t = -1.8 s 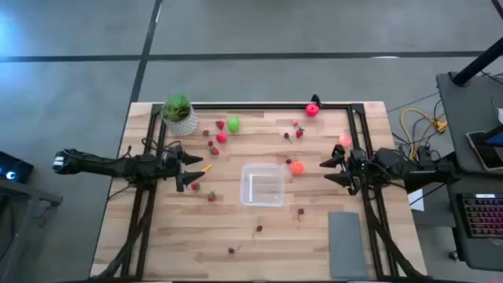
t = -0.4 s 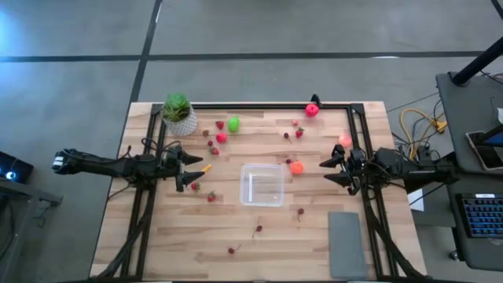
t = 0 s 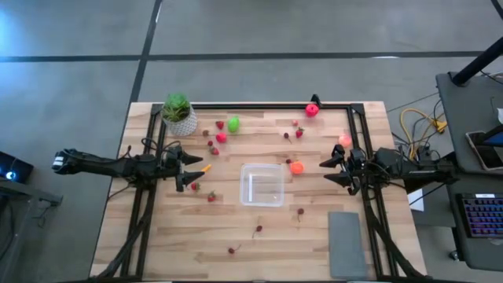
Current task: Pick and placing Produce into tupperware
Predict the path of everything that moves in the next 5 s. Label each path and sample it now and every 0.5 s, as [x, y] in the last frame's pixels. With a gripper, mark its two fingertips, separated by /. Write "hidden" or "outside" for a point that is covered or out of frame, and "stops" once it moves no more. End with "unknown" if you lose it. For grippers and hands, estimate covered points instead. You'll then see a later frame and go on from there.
robot's left gripper: [203, 161]/[206, 174] [203, 161]/[206, 174] [203, 161]/[206, 174] [201, 156]/[206, 168] [201, 149]/[198, 148] [196, 141]/[194, 141] [196, 141]/[193, 144] [200, 144]/[198, 148] stops
robot's right gripper: [323, 175]/[319, 165] [323, 175]/[319, 165] [323, 174]/[319, 164] [329, 146]/[324, 145] [336, 135]/[329, 135] [330, 136]/[324, 135] [314, 175]/[320, 171] [315, 207]/[322, 201] [297, 217]/[301, 206] [300, 215]/[308, 208] [299, 217]/[310, 215]

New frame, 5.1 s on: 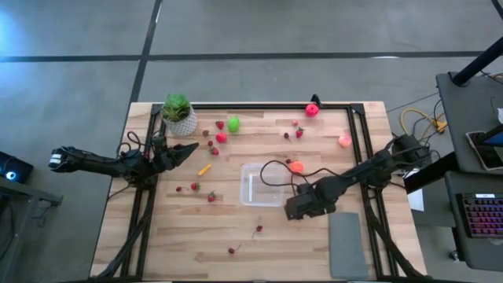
robot's left gripper: [201, 146]/[199, 150] [201, 146]/[199, 150] [201, 147]/[200, 150] [201, 147]/[200, 150] [202, 147]/[200, 151] [201, 145]/[200, 150] [200, 145]/[199, 150] [203, 145]/[205, 157] [183, 169]/[184, 186] [177, 181]/[178, 198] [178, 182]/[183, 197]
robot's right gripper: [297, 217]/[308, 215] [296, 210]/[307, 210] [298, 210]/[305, 210] [298, 211]/[303, 210] [292, 209]/[296, 208] [273, 183]/[276, 181] [264, 183]/[272, 177] [274, 162]/[283, 153] [285, 162]/[295, 153] [289, 155]/[299, 146] [289, 152]/[299, 143]

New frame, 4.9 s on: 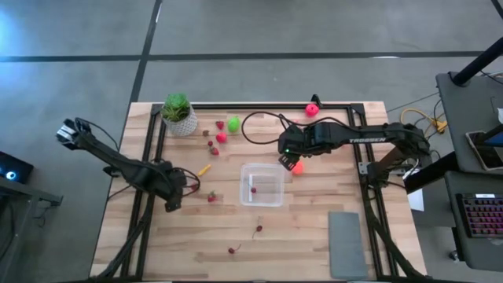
robot's left gripper: [178, 182]/[182, 197] [177, 187]/[182, 196] [179, 186]/[186, 194] [177, 184]/[184, 192] [176, 186]/[183, 192] [179, 188]/[182, 190] [189, 188]/[191, 189] [237, 169]/[238, 170] [256, 180]/[257, 184] [247, 171]/[253, 180] [241, 159]/[249, 166]
robot's right gripper: [290, 152]/[299, 143] [287, 152]/[296, 143] [286, 153]/[295, 144] [284, 154]/[293, 146] [283, 154]/[292, 146] [282, 154]/[291, 146] [282, 154]/[291, 146] [285, 150]/[294, 142] [310, 141]/[322, 136] [320, 152]/[331, 146] [344, 145]/[356, 142]

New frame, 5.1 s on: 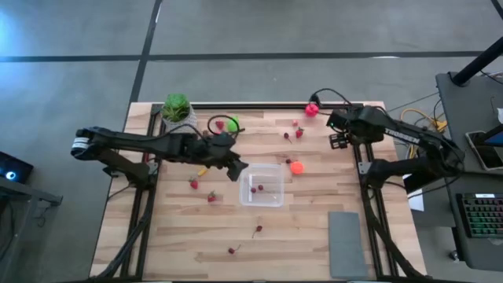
robot's left gripper: [240, 154]/[247, 162] [228, 125]/[236, 133] [222, 112]/[230, 120] [223, 111]/[230, 120] [220, 104]/[228, 113] [220, 104]/[227, 113] [220, 104]/[227, 113] [220, 104]/[228, 112] [215, 107]/[223, 117] [210, 112]/[217, 122] [203, 119]/[210, 128]
robot's right gripper: [346, 144]/[359, 142] [339, 141]/[351, 141] [336, 142]/[351, 143] [338, 138]/[352, 143] [337, 139]/[350, 145] [339, 141]/[351, 144] [338, 142]/[351, 144] [330, 142]/[341, 145] [287, 154]/[298, 155] [262, 179]/[270, 173] [261, 176]/[270, 165]

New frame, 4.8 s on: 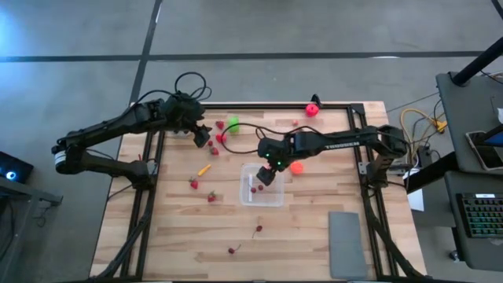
robot's left gripper: [204, 118]/[211, 128] [204, 131]/[209, 141] [192, 153]/[202, 157] [188, 176]/[197, 178] [186, 183]/[200, 185] [186, 183]/[199, 185] [186, 184]/[198, 186] [191, 183]/[197, 184] [195, 182]/[201, 183] [238, 169]/[241, 173] [254, 188]/[257, 191]
robot's right gripper: [262, 175]/[270, 166] [263, 173]/[273, 160] [275, 144]/[288, 131] [294, 140]/[307, 127] stops

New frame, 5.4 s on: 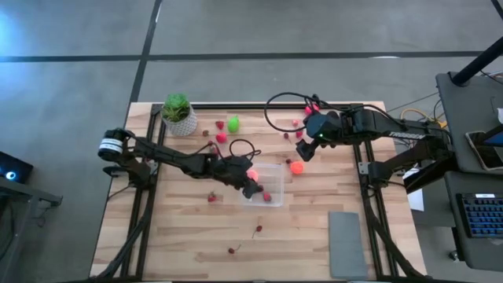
small orange: [296, 167] [296, 167] [296, 167] [296, 167] [297, 170] [297, 169] [297, 167] [296, 166] [286, 164] [275, 170] [269, 182]
robot's left gripper: [257, 184]/[263, 189] [246, 179]/[253, 186] [232, 162]/[238, 172] [224, 164]/[230, 174] [221, 165]/[227, 176] [221, 166]/[227, 176] [221, 166]/[227, 177] [221, 166]/[227, 177] [221, 166]/[227, 177] [216, 167]/[223, 178] [212, 170]/[218, 181]
robot's right gripper: [298, 144]/[311, 131] [304, 162]/[315, 148] [305, 175]/[310, 159] [293, 173]/[300, 157] [294, 177]/[297, 161] [294, 175]/[298, 160] [294, 173]/[298, 161] [293, 173]/[297, 163] [284, 170]/[287, 159] [268, 182]/[270, 171] [268, 183]/[271, 168]

